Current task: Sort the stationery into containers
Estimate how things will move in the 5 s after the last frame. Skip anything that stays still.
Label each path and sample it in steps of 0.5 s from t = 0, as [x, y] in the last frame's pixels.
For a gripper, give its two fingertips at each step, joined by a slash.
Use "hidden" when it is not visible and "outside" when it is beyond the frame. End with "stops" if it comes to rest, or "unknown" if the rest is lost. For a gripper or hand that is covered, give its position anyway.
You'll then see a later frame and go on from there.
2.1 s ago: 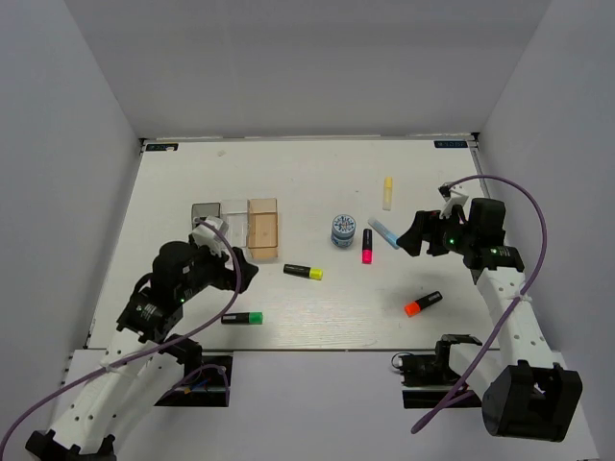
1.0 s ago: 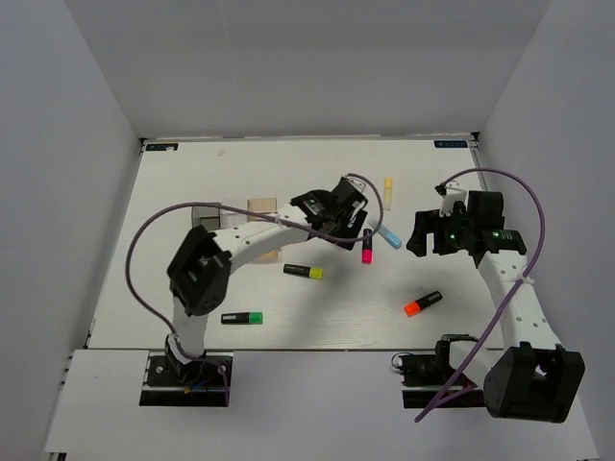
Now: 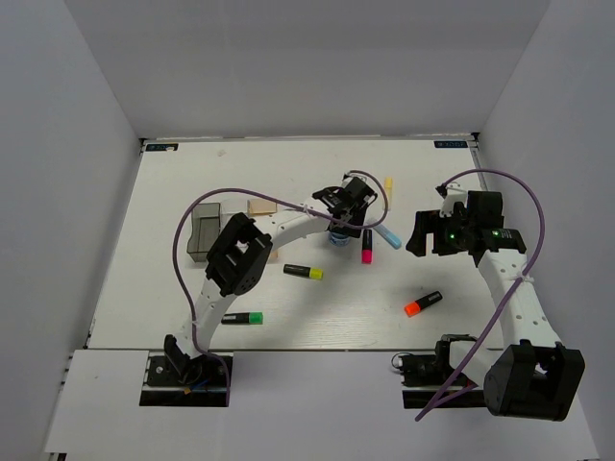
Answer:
round blue jar with patterned lid: [343, 230] [327, 225] hidden [202, 219] [202, 227] [204, 229] stops
robot's left gripper: [331, 226]/[352, 232] [318, 223]/[341, 229] [218, 199]/[245, 197] [189, 220]/[214, 213] [192, 229]/[215, 222] [191, 230]/[214, 224] [189, 231]/[213, 224] [201, 222]/[201, 222] [223, 291]/[237, 284] [227, 324]/[244, 315] [233, 331]/[251, 322]
robot's right gripper: [408, 246]/[435, 243] [419, 244]/[423, 244] [417, 245]/[421, 244] [415, 246]/[420, 245] [415, 246]/[421, 246] [415, 247]/[421, 246] [413, 248]/[423, 246] [413, 248]/[423, 246] [400, 254]/[421, 249] [394, 258]/[409, 253] [395, 258]/[409, 253]

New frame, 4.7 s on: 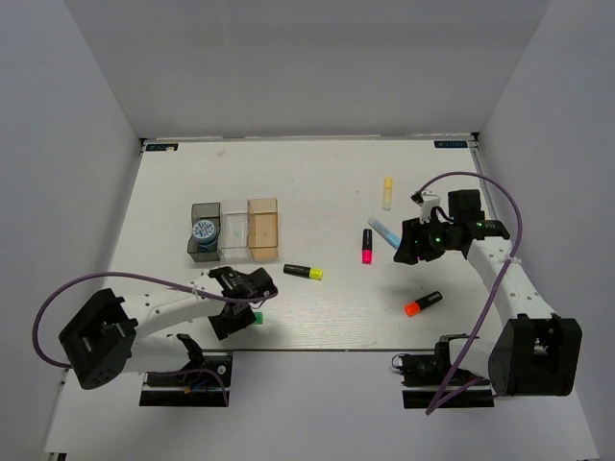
black highlighter with green cap: [242, 318] hidden hidden [241, 311] [241, 311] [246, 306] [259, 289] [265, 257] [239, 218] [235, 225] [234, 228]
robot's left gripper: [225, 335]/[242, 326] [237, 324]/[258, 315] [230, 323]/[251, 313] [249, 297]/[278, 300] [234, 301]/[255, 317] [237, 304]/[252, 317] [245, 310]/[253, 317] [262, 245]/[272, 249] [233, 208]/[243, 208] [216, 210]/[243, 210] [208, 236]/[231, 235]
robot's right gripper: [395, 258]/[409, 253] [395, 258]/[409, 253] [395, 258]/[409, 253] [394, 258]/[410, 253] [394, 258]/[410, 253] [394, 258]/[410, 253] [394, 258]/[410, 253] [400, 256]/[400, 256] [394, 259]/[405, 255] [372, 273]/[382, 259] [326, 275]/[333, 255]

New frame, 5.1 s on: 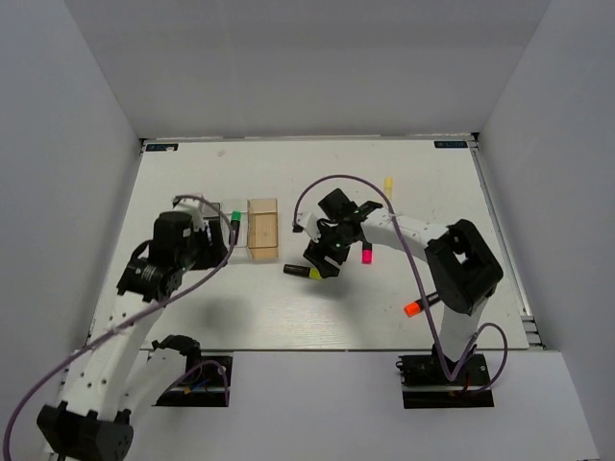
black highlighter with yellow cap: [303, 272] [303, 272] [311, 271] [292, 258] [261, 239] [242, 223] [236, 225] [231, 233] stops
robot's left gripper: [200, 251]/[227, 250] [190, 276]/[221, 274] [189, 278]/[219, 276] [184, 275]/[215, 272] [176, 276]/[208, 271] [173, 277]/[205, 271] [172, 277]/[204, 272] [193, 273]/[194, 273] [251, 260]/[261, 262] [341, 245]/[358, 251] [351, 243]/[373, 247]
robot's right gripper: [322, 275]/[329, 256] [300, 279]/[306, 260] [306, 272]/[309, 265] [314, 277]/[316, 270] [254, 243]/[258, 236] [232, 213]/[239, 210] [230, 219]/[237, 217] [229, 211]/[229, 211] [338, 177]/[350, 173] [402, 237]/[423, 232] [417, 248]/[439, 245]

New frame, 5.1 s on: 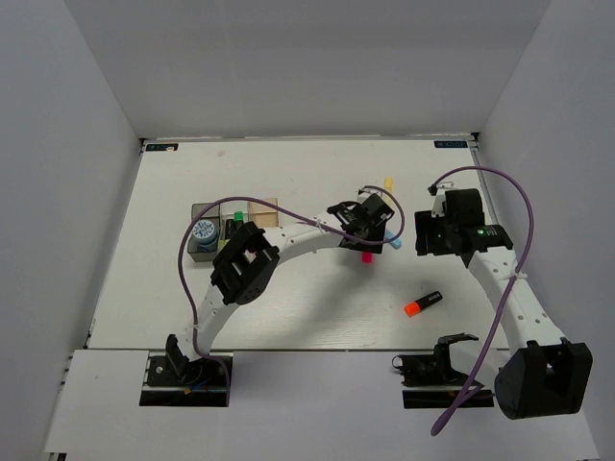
black highlighter with pink cap: [367, 246] [366, 245] [360, 243] hidden [241, 216] [232, 225] [244, 239] stops
black highlighter with orange cap: [423, 303] [423, 303] [423, 303] [423, 303] [423, 303] [423, 303] [423, 303] [423, 303] [423, 304] [420, 301] [347, 227]
robot's left gripper: [354, 245]/[376, 249] [353, 247]/[370, 250] [346, 248]/[354, 250] [296, 216]/[306, 217] [233, 218]/[243, 217] [226, 228]/[235, 226] [233, 219]/[233, 219] [209, 261]/[235, 260] [207, 282]/[233, 281] [205, 280]/[231, 279] [195, 277]/[222, 274]
robot's right gripper: [418, 246]/[439, 244] [417, 244]/[439, 242] [412, 243]/[441, 242] [419, 244]/[421, 244] [403, 250]/[427, 246] [398, 256]/[424, 250] [397, 270]/[407, 259] [421, 305]/[414, 287] [428, 313]/[420, 296] [426, 308]/[423, 304] [349, 232]/[350, 225]

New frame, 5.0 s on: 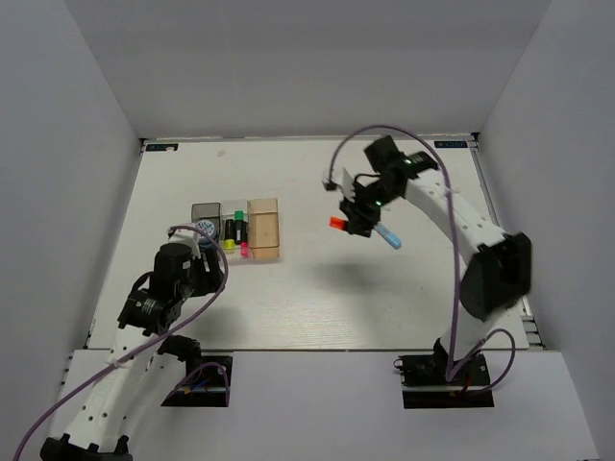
black highlighter with orange cap: [350, 227] [257, 227] [241, 204] [232, 210] [232, 225] stops
light blue translucent stick: [384, 232] hidden hidden hidden hidden [384, 232] [384, 232] [384, 232] [384, 233] [381, 234] [294, 222]
robot's left gripper: [195, 277]/[222, 274] [166, 273]/[194, 264] [162, 274]/[190, 265] [162, 275]/[191, 265] [162, 275]/[191, 265] [188, 267]/[188, 267] [226, 270]/[253, 273] [228, 274]/[255, 279] [228, 274]/[255, 280] [228, 274]/[254, 279] [221, 271]/[249, 276]
robot's right gripper: [348, 231]/[349, 225] [248, 230]/[253, 227] [238, 205]/[244, 206] [230, 208]/[235, 208] [224, 218]/[240, 219] [244, 202]/[244, 202] [367, 225]/[384, 214] [389, 243]/[404, 229] [380, 238]/[392, 228] [382, 239]/[386, 235] [292, 226]/[296, 225]

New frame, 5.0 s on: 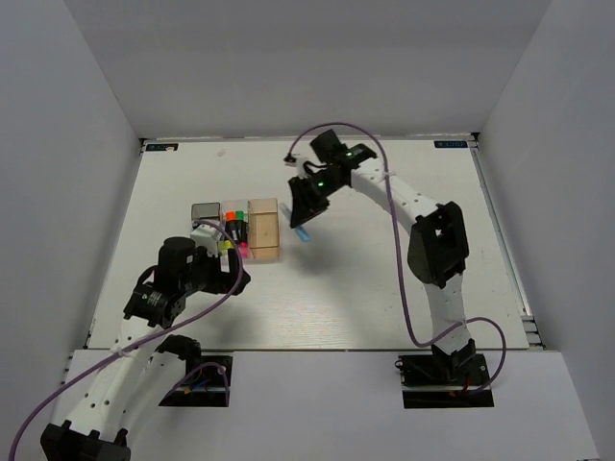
light blue translucent stick: [295, 223] [260, 209] [260, 219] [265, 229] stops
pale yellow translucent stick: hidden [387, 193] [387, 193] hidden [387, 193] [387, 193] [390, 189] [366, 209] [307, 207] [259, 220] [266, 227]
robot's left gripper: [221, 271]/[249, 276] [212, 270]/[242, 274] [211, 271]/[241, 274] [211, 270]/[241, 273] [213, 269]/[242, 273] [214, 269]/[243, 273] [214, 270]/[243, 274] [214, 269]/[243, 274] [212, 269]/[242, 273] stops
robot's right gripper: [292, 226]/[296, 225] [247, 209]/[251, 208] [251, 212]/[261, 208] [284, 182]/[284, 182] [379, 164]/[395, 164] [385, 186]/[400, 186] [387, 192]/[396, 193] [375, 201]/[379, 202] [304, 205]/[308, 207] [255, 218]/[259, 218] [260, 225]/[272, 222]

